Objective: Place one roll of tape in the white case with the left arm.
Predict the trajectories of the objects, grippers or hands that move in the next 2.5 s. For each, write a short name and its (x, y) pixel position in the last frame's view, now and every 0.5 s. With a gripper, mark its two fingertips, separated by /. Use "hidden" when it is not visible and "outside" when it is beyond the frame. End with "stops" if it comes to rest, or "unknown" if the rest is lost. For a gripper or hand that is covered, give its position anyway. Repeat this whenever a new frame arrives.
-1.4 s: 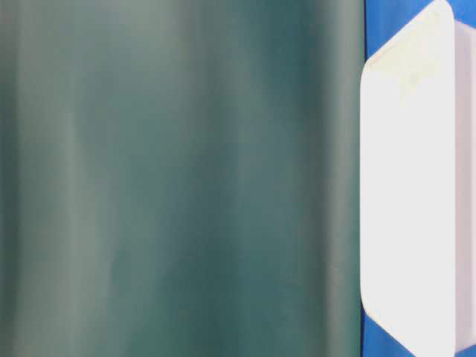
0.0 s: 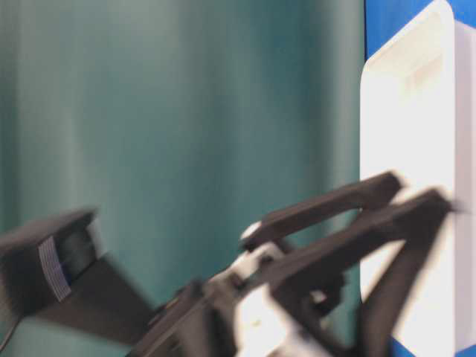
red tape roll: hidden hidden hidden (351, 175) (371, 186) (405, 194)
black robot gripper: (449, 204)/(399, 181) outside outside (381, 181)/(363, 178) (396, 185)/(380, 183) (423, 187)/(409, 186)

